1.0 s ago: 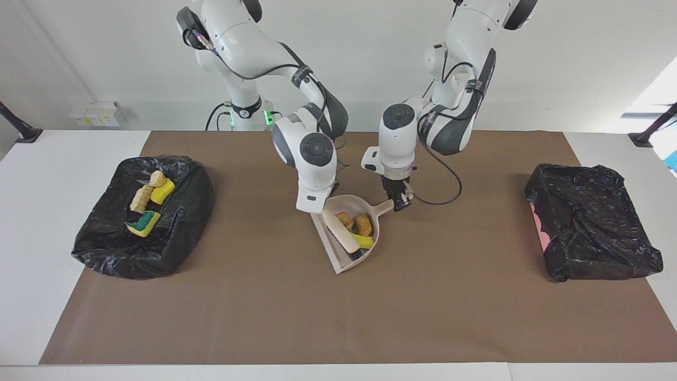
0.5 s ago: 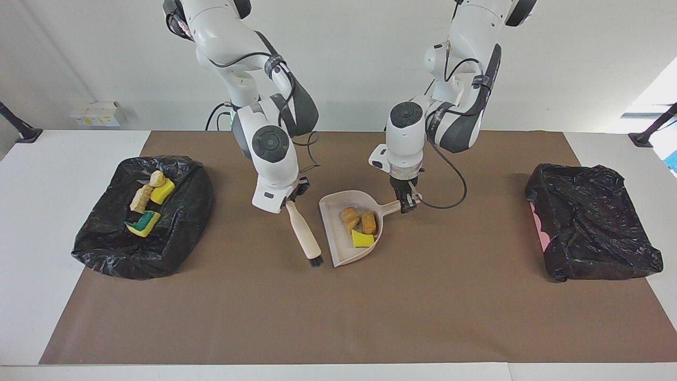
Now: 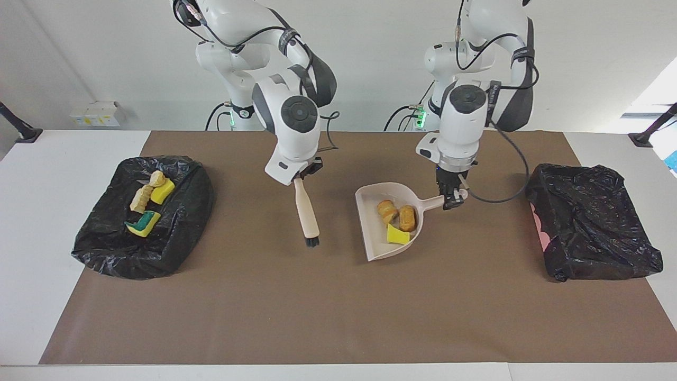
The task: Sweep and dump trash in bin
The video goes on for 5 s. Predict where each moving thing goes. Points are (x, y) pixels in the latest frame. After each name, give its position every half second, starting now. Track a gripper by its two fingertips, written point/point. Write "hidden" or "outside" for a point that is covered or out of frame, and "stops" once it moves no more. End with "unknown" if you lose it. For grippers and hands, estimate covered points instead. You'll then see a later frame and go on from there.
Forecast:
beige dustpan: (392, 218) (457, 200) (536, 188) (586, 188) (624, 185) (643, 179) (650, 170) (622, 174) (557, 206) (498, 234) (440, 253)
beige hand brush with black bristles: (305, 207) (337, 180) (362, 167) (368, 166) stops
pale bread piece: (387, 211) (447, 194) (524, 182) (573, 183) (602, 182) (591, 185) (578, 190) (579, 192) hidden (579, 192) (579, 192)
round brown bread piece: (406, 218) (470, 203) (552, 188) (603, 187) (630, 185) (614, 192) (597, 200) hidden hidden (598, 200) (598, 200)
yellow sponge piece: (398, 235) (459, 219) (545, 206) (597, 206) (628, 205) (622, 212) (614, 220) stops
robot's left gripper: (443, 201)/(447, 209) (515, 187)/(520, 195) (593, 169)/(601, 177) (654, 160)/(663, 168) outside outside outside outside (598, 160)/(610, 166) (514, 186)/(526, 191) (437, 206)/(448, 208)
robot's right gripper: (292, 179)/(300, 178) (331, 151)/(339, 151) (355, 144)/(362, 143) (365, 147)/(373, 147) (359, 142)/(385, 142) (337, 153)/(366, 148) (299, 165)/(330, 158) (250, 161)/(285, 158) (205, 158)/(242, 156) (161, 149)/(199, 149) (148, 143)/(187, 144)

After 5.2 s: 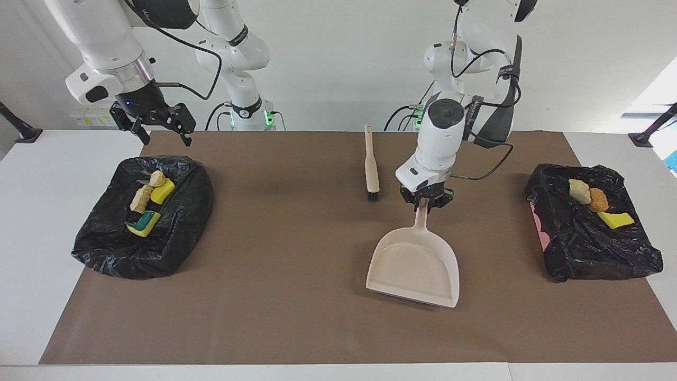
beige dustpan: (415, 260) (383, 264) stops
robot's left gripper: (416, 210)/(427, 212) (380, 216)/(390, 217) (372, 225)/(382, 225) (372, 225)/(383, 225) (367, 224)/(393, 223) (402, 208)/(435, 207) (474, 157)/(511, 159) (518, 122)/(558, 126) stops

